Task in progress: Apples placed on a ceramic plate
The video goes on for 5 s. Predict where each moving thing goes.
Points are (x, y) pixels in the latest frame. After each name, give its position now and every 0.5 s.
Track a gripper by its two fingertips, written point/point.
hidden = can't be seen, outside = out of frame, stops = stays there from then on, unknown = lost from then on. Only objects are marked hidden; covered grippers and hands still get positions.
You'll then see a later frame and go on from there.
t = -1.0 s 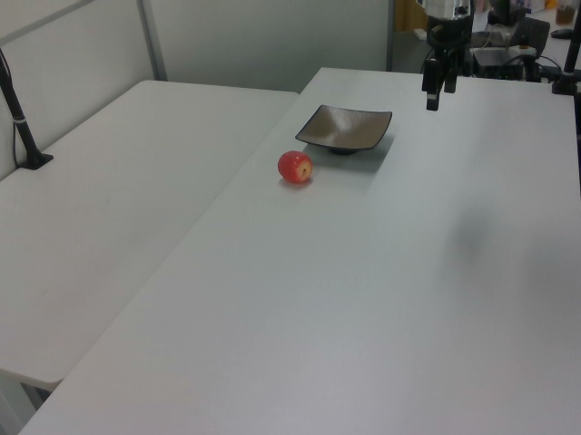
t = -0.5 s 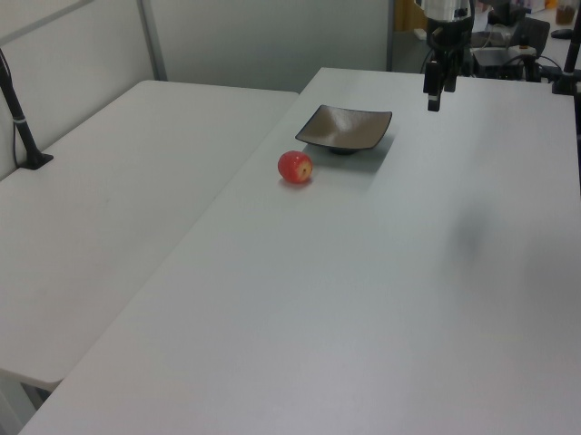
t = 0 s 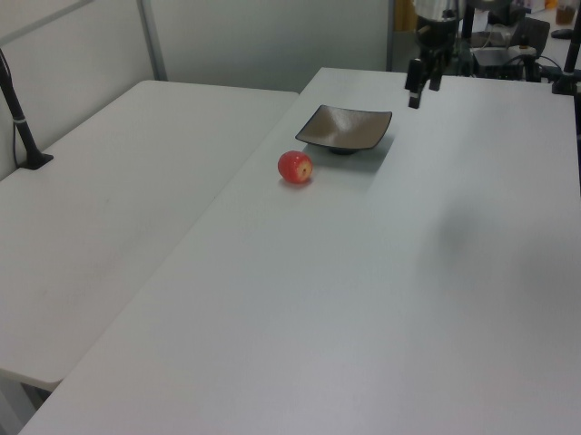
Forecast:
red apple: (295, 168) (295, 168) (295, 168) (295, 168) (295, 168) (295, 167) (292, 165) (296, 130) (315, 106) (343, 115) (351, 124)
gripper: (433, 91)/(414, 107) (375, 100)/(347, 110) (338, 116)/(309, 126) (322, 134)/(292, 142) (313, 147)/(283, 156) (311, 156)/(283, 166) (305, 160)/(285, 168) (303, 125)/(282, 130) (329, 95)/(308, 99) (345, 109)/(319, 117) (347, 109)/(318, 118)

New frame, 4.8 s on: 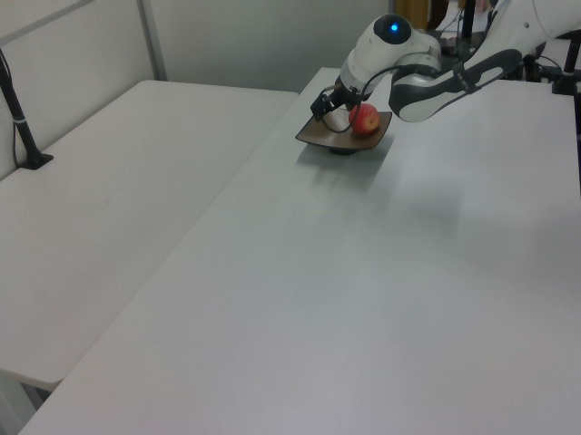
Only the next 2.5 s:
red apple: (364, 120) (336, 129) (349, 127) (340, 129) (347, 128) (340, 128)
gripper: (347, 108)/(318, 117) (357, 123)/(329, 136) (375, 117)/(349, 133) (410, 101)/(393, 121) (446, 87)/(432, 104) (448, 90)/(433, 104)

